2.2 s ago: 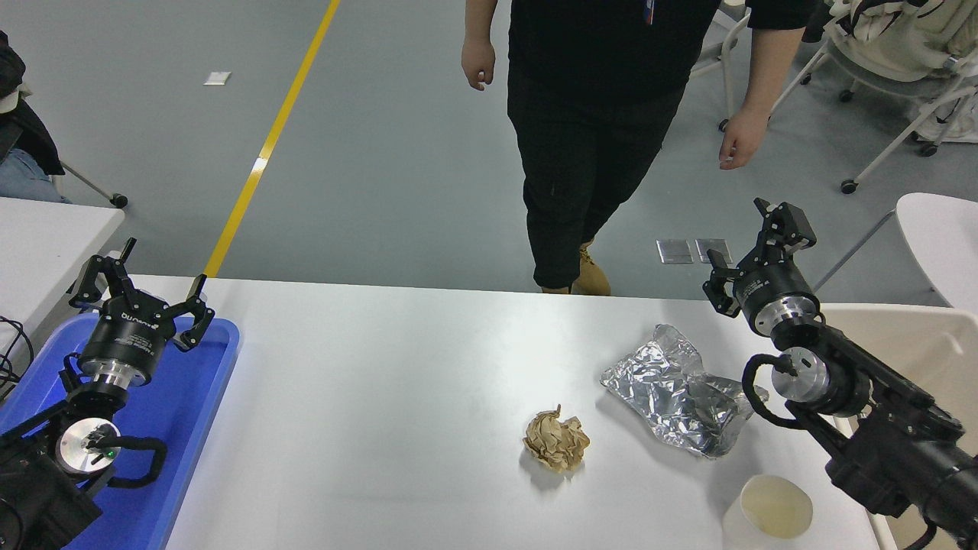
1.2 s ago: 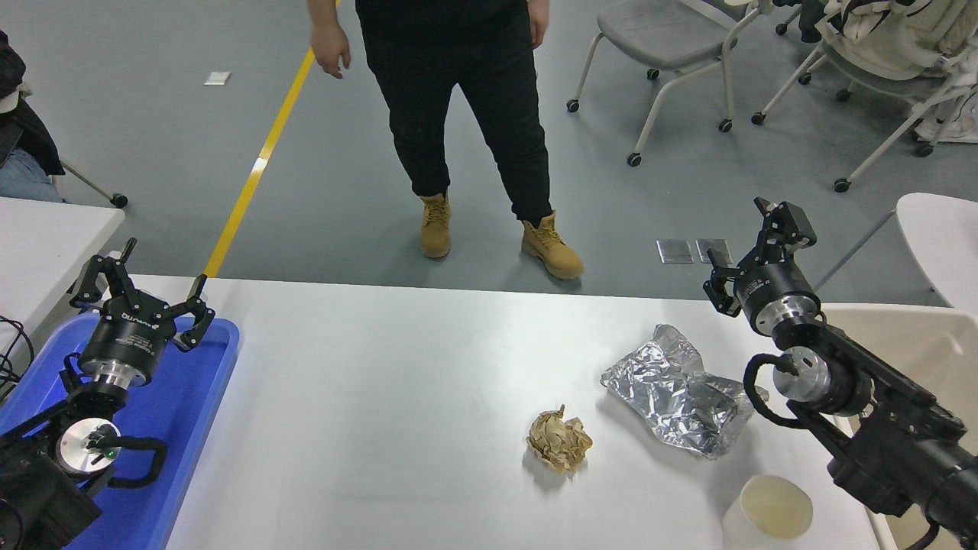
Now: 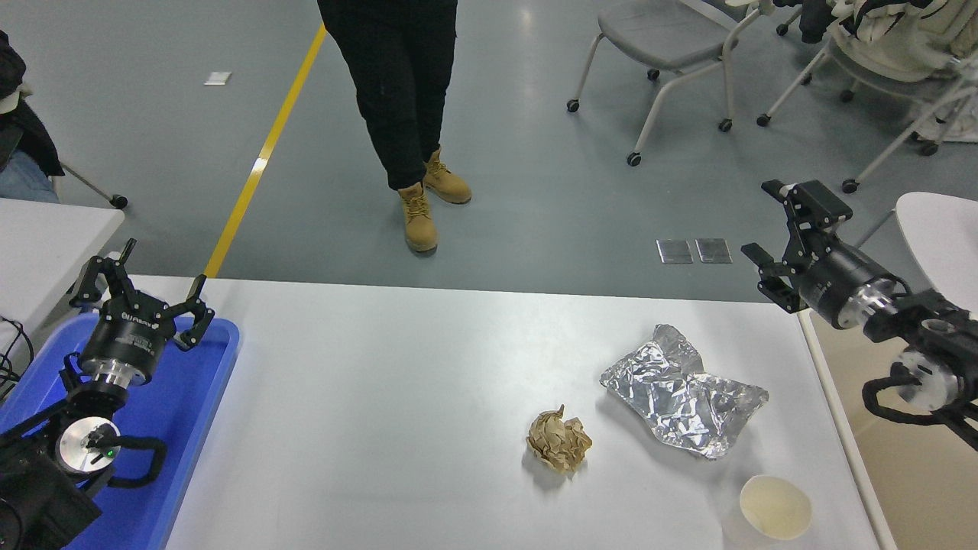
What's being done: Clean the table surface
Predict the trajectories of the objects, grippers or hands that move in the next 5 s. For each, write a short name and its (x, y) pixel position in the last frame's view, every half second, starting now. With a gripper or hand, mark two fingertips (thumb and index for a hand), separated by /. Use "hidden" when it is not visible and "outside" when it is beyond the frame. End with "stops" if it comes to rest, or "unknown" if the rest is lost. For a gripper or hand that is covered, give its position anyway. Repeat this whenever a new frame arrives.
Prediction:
white paper cup: (767, 515) (767, 515) (767, 515) (767, 515) (767, 515) (771, 517) (780, 523) (807, 523) (868, 489) (946, 416) (975, 362)
walking person's left hand (image side): outside outside outside outside (490, 18)/(527, 35) (651, 49)/(696, 73) (766, 66)/(821, 90) (721, 26)/(682, 43) outside outside outside
walking person's right hand (image side): outside outside outside outside outside outside outside outside (752, 28)/(717, 44) (648, 24)/(615, 36) (443, 1)/(415, 11)
seated person's hand: outside outside outside outside outside outside (20, 188)/(47, 176) (19, 184)/(51, 175) (23, 184)/(46, 183) (16, 158)/(36, 164) (3, 117)/(15, 115)
robot's right gripper: (766, 186)/(750, 242) (758, 310)/(788, 342) (818, 454)/(873, 459) (824, 501)/(886, 506) (796, 504)/(857, 514) (773, 514)/(831, 522) (788, 536)/(788, 536) (799, 530)/(799, 530) (857, 499)/(857, 499) (968, 413)/(968, 413) outside

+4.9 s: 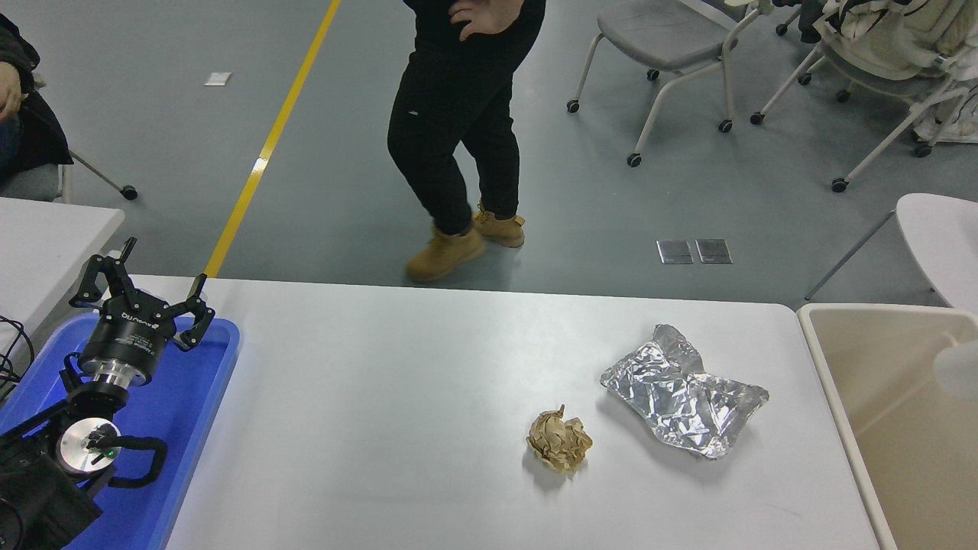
white paper cup: (975, 370) (976, 330) (975, 295) hidden hidden (942, 393) (935, 408) hidden hidden hidden hidden
walking person's left hand (image side): outside outside outside outside (187, 14)/(218, 30) (324, 51)/(374, 73) (463, 78)/(505, 97) (571, 78)/(589, 108) (631, 51)/(640, 83) outside outside
walking person's right hand (image side): (477, 0)/(449, 9) (304, 3)/(277, 20) outside outside outside outside outside (811, 15)/(804, 32) (853, 101)/(828, 127) (812, 127)/(777, 146) (694, 103)/(659, 112)
seated person's hand: (3, 115)/(14, 112) (5, 128)/(21, 130) (6, 146)/(17, 150) stops
robot's right gripper: outside outside outside outside outside (951, 408)/(951, 408) (926, 398)/(969, 455) (950, 377)/outside outside (914, 251)/(911, 315) (864, 240)/(851, 303)

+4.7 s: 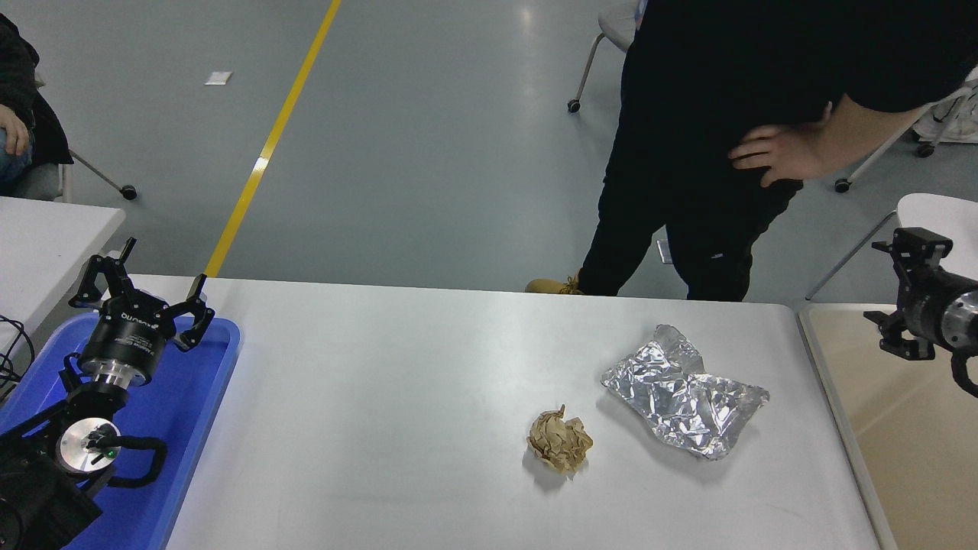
walking person's left hand (image side): outside outside outside outside outside (144, 57)/(131, 78) outside (263, 0)/(301, 15) (329, 13)/(338, 32) (288, 63)/(284, 76) (247, 48)/(239, 53)
walking person's right hand (image side): (776, 125)/(740, 139) (633, 90)/(601, 97) (375, 137)/(376, 154) (314, 113)/(293, 143) (278, 76)/(253, 108) (301, 12)/(330, 19) (239, 18)/(309, 50) outside (368, 43)/(376, 55) (367, 68)/(375, 82) (395, 28)/(403, 40)
robot's right gripper: (882, 242)/(872, 305) (859, 241)/(844, 303) (811, 235)/(789, 296) (765, 240)/(735, 297) (736, 244)/(704, 301) (702, 264)/(682, 323) (683, 286)/(693, 348) (701, 312)/(729, 364) (729, 389)/(780, 421) (722, 414)/(776, 443) (706, 410)/(756, 437)

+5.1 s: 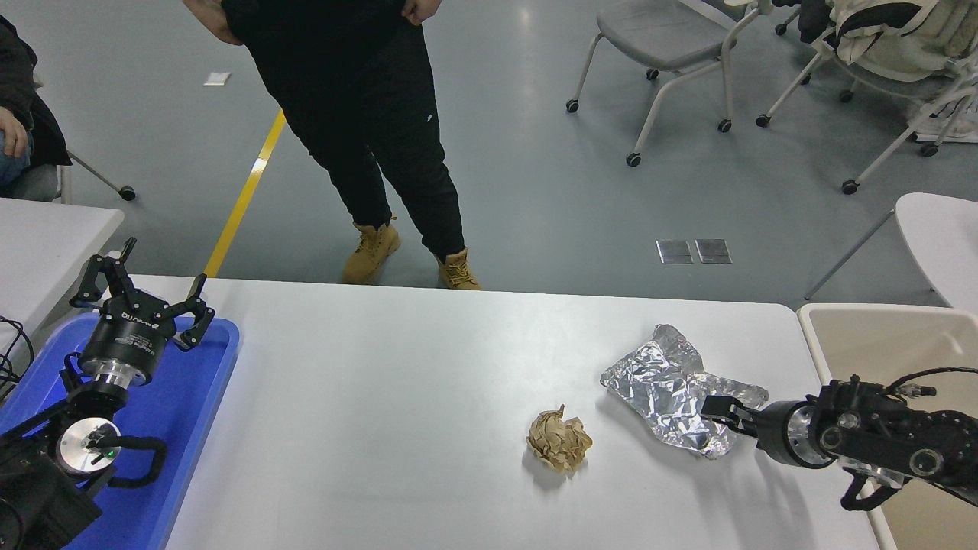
crumpled foil tray: (682, 394) (685, 397) (700, 410) (712, 388) (802, 348) (894, 315) (927, 305) (973, 290) (975, 309) (950, 358) (922, 390)
walking person's left hand (image side): (240, 40)/(231, 43) (261, 43)/(260, 54) (318, 42)/(312, 53) (261, 71)/(270, 91) (206, 128)/(209, 139) (227, 149)/(230, 157) (228, 160)/(234, 170) (234, 157)/(236, 171) (295, 107)/(298, 118) (329, 71)/(331, 83) (343, 23)/(346, 33)
walking person's right hand (image side): (403, 14)/(413, 24) (431, 24)/(438, 50) (481, 75)/(487, 86) (449, 91)/(452, 108) (370, 150)/(379, 171) (367, 219)/(371, 230) (373, 224)/(378, 237) (397, 214)/(404, 226) (414, 189)/(419, 200) (470, 129)/(477, 139) (434, 32)/(438, 44)
robot's right gripper: (703, 412)/(750, 438) (714, 424)/(720, 427) (740, 440)/(740, 440) (757, 417)/(757, 417) (855, 380)/(855, 380) (973, 352)/(973, 352) outside outside outside outside (972, 449)/(972, 449)

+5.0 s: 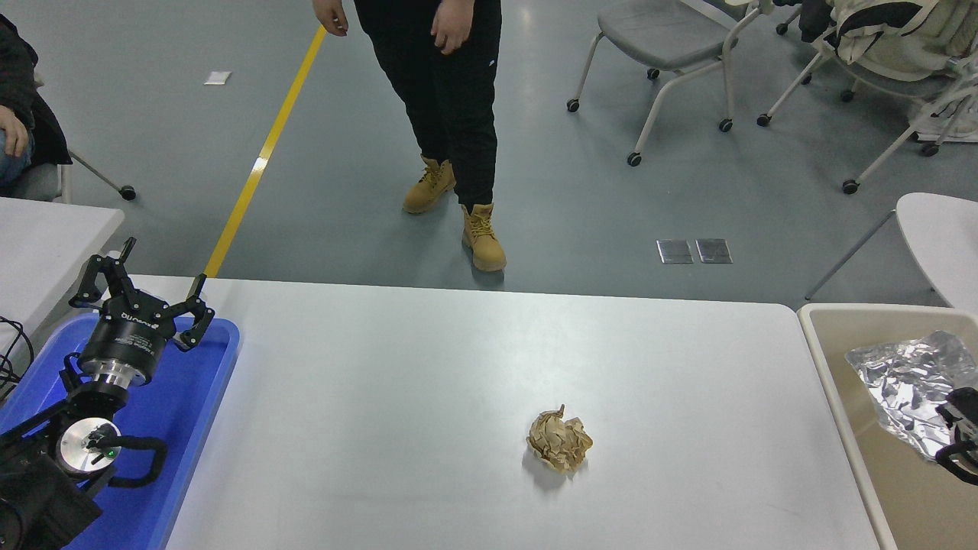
crumpled foil tray: (923, 390) (889, 426) hidden hidden hidden hidden hidden hidden hidden hidden hidden
walking person's left hand (image side): (342, 23)/(345, 34) (365, 10)/(365, 18) outside (486, 32)/(478, 43) (507, 60)/(499, 69) (539, 83)/(532, 92) (551, 99)/(545, 111) outside (384, 203)/(393, 215) (298, 196)/(308, 225) (255, 184)/(261, 211)
walking person's right hand (image side): (432, 32)/(437, 44) (490, 11)/(495, 22) outside (597, 3)/(601, 9) (673, 29)/(674, 38) (769, 106)/(768, 119) (662, 189)/(664, 205) (555, 234)/(565, 249) outside outside outside
robot's right gripper: (974, 449)/(974, 449) (930, 427)/(975, 489) (941, 414)/outside (943, 352)/(970, 416) (849, 260)/(858, 322) (736, 226)/(730, 282) (657, 235)/(641, 287) (657, 232)/(630, 282) (658, 244)/(630, 294) (638, 267)/(639, 316) (605, 368)/(639, 393)

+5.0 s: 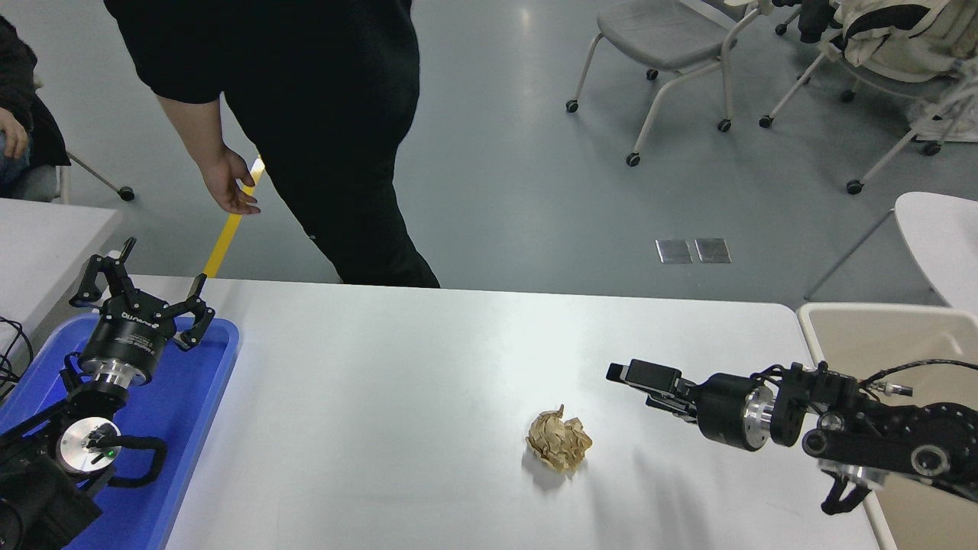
crumpled brown paper ball: (559, 440) (559, 440) (559, 440) (558, 442) (558, 443) (556, 436) (564, 417) (626, 354) (738, 284) (786, 268) (811, 263)
walking person's left hand (image side): (254, 183)/(260, 211) (192, 82)/(198, 99) (188, 33)/(193, 42) outside outside outside outside (450, 5)/(443, 8) (413, 5)/(405, 11) (462, 60)/(458, 73) (358, 127)/(354, 136)
walking person's right hand (image side): outside outside (390, 18)/(394, 34) (394, 9)/(398, 18) (397, 3)/(400, 8) outside outside outside (614, 41)/(616, 52) (569, 117)/(571, 132) (639, 171)/(642, 182)
robot's right gripper: (605, 370)/(640, 394) (555, 412)/(599, 410) (534, 419)/(579, 404) (523, 441)/(567, 422) (518, 452)/(559, 431) (540, 441)/(540, 441) (543, 426)/(543, 426) (609, 353)/(609, 353) (708, 286)/(708, 286) (764, 260)/(764, 260) (789, 254)/(789, 254)

